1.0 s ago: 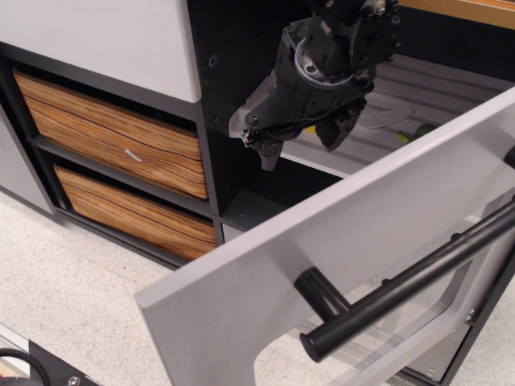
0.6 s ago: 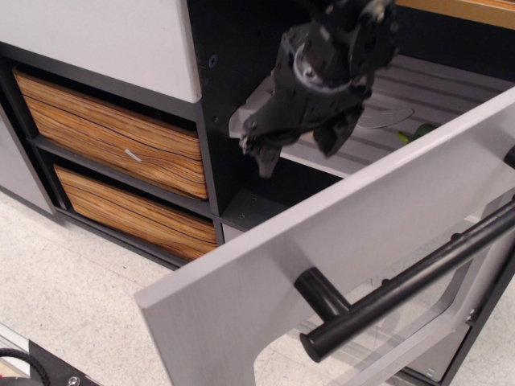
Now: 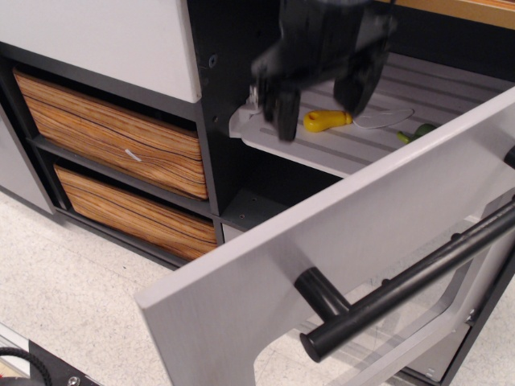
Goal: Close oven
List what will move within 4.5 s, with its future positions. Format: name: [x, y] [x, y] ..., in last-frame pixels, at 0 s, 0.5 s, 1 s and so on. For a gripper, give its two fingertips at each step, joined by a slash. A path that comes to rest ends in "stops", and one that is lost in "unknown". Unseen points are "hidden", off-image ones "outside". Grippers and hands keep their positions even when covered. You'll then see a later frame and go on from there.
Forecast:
grey oven door with black handle: [370, 310] [370, 310] [370, 310] [370, 310] [370, 310] [356, 247] [342, 184] [343, 147] [354, 138] [354, 138]
black robot gripper: [286, 140]/[352, 116] [311, 122]/[394, 92] [344, 115]/[441, 79] [402, 172]/[503, 140] [418, 261]/[509, 226] [379, 252]/[465, 221] [341, 242]/[422, 215] [317, 231]/[391, 206] [321, 197]/[386, 168] [319, 194]/[384, 166]

